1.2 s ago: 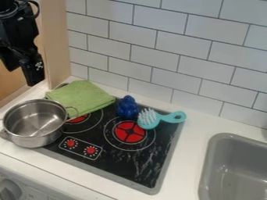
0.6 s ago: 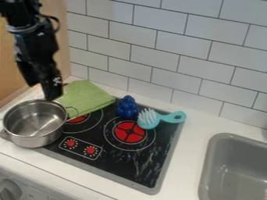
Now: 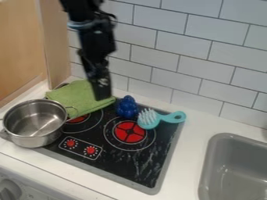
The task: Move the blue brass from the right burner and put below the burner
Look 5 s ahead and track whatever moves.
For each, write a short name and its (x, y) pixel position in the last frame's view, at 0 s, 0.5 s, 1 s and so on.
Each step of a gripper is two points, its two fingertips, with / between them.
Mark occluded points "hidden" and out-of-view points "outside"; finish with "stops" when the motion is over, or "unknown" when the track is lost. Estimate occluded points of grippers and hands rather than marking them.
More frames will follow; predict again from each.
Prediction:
turquoise brush: (160, 118) (160, 118) (160, 118) (160, 118) (160, 118) (159, 109) (159, 101) (144, 111) (129, 120) (121, 133) (121, 149)
black robot gripper: (103, 99)/(94, 84) (135, 118)/(127, 103) (149, 125)/(141, 110) (161, 132)/(154, 115) (161, 132)/(158, 118) (161, 123)/(158, 110) (161, 114)/(158, 101) (139, 126)/(139, 114) (116, 139)/(120, 126) (108, 153)/(113, 139) (109, 168)/(114, 154)

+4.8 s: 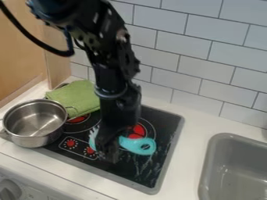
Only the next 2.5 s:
turquoise brush: (120, 142) (122, 157) (121, 159) (120, 161) stops
black robot gripper: (108, 161)/(113, 148) (109, 175)/(115, 161) (108, 172)/(116, 158) (107, 170)/(116, 156) (105, 150)/(114, 137) (103, 131)/(113, 118)

